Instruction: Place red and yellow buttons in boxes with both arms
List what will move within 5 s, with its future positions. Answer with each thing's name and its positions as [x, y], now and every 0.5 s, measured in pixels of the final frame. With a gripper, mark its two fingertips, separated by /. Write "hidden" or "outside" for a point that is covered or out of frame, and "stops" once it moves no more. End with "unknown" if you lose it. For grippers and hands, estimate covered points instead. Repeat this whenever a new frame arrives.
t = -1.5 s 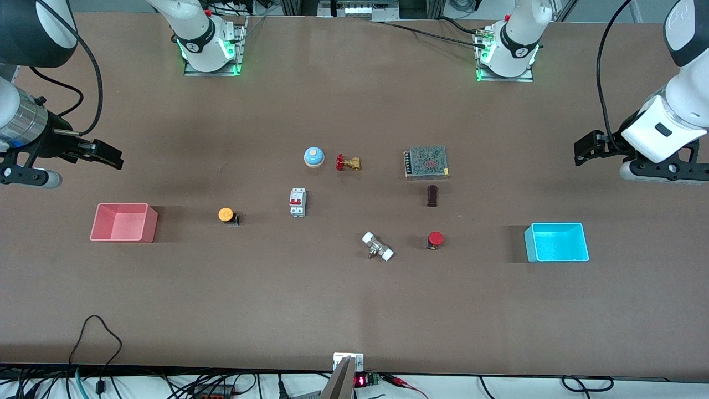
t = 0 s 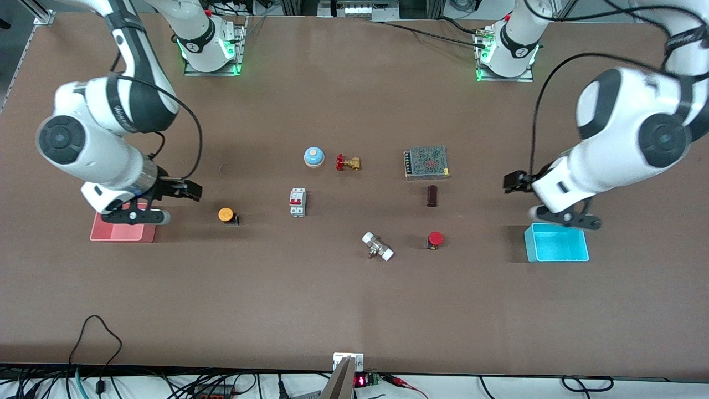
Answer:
red push button: [435, 239] hidden hidden hidden hidden [555, 233] [558, 235] [547, 238] [543, 237] [548, 238] [550, 238]
robot's left gripper: [506, 190]/[542, 197] [436, 223]/[469, 231] [421, 237]/[451, 245] [420, 236]/[439, 241] [441, 241]/[452, 243] [526, 234]/[539, 235] [557, 238]/[570, 238] [544, 242]/[556, 241] [540, 241]/[556, 241] [553, 242]/[587, 244] [584, 215]/[628, 219]
robot's right gripper: [162, 197]/[197, 198] [198, 210]/[229, 210] [206, 219]/[236, 218] [212, 221]/[241, 219] [219, 221]/[237, 220] [218, 222]/[231, 222] [127, 213]/[143, 211] [102, 222]/[117, 220] [116, 230]/[130, 228] [119, 230]/[132, 228] [110, 231]/[137, 227]

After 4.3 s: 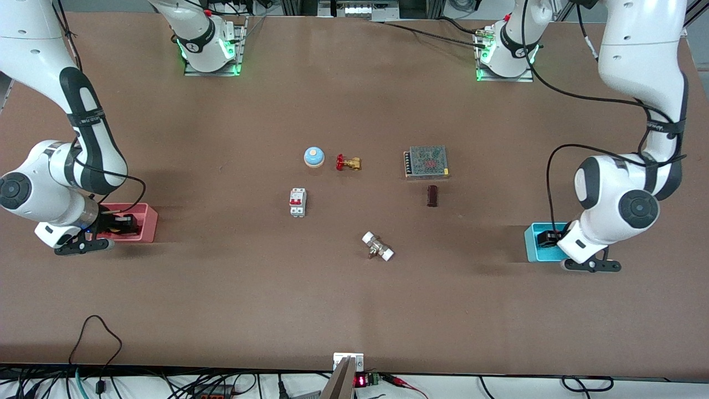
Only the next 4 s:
robot's left gripper: [542, 244]/[571, 245] [567, 229]/[607, 232] [587, 198]/[630, 201] [577, 154]/[619, 158] [575, 153]/[617, 158] [577, 153]/[620, 158] [605, 156]/[647, 159] [598, 157]/[640, 160] [593, 155]/[636, 159]
robot's right gripper: [120, 231]/[133, 229] [116, 231]/[134, 228] [104, 232]/[135, 228] [73, 205]/[111, 201] [75, 166]/[118, 165] [93, 165]/[134, 165] stops

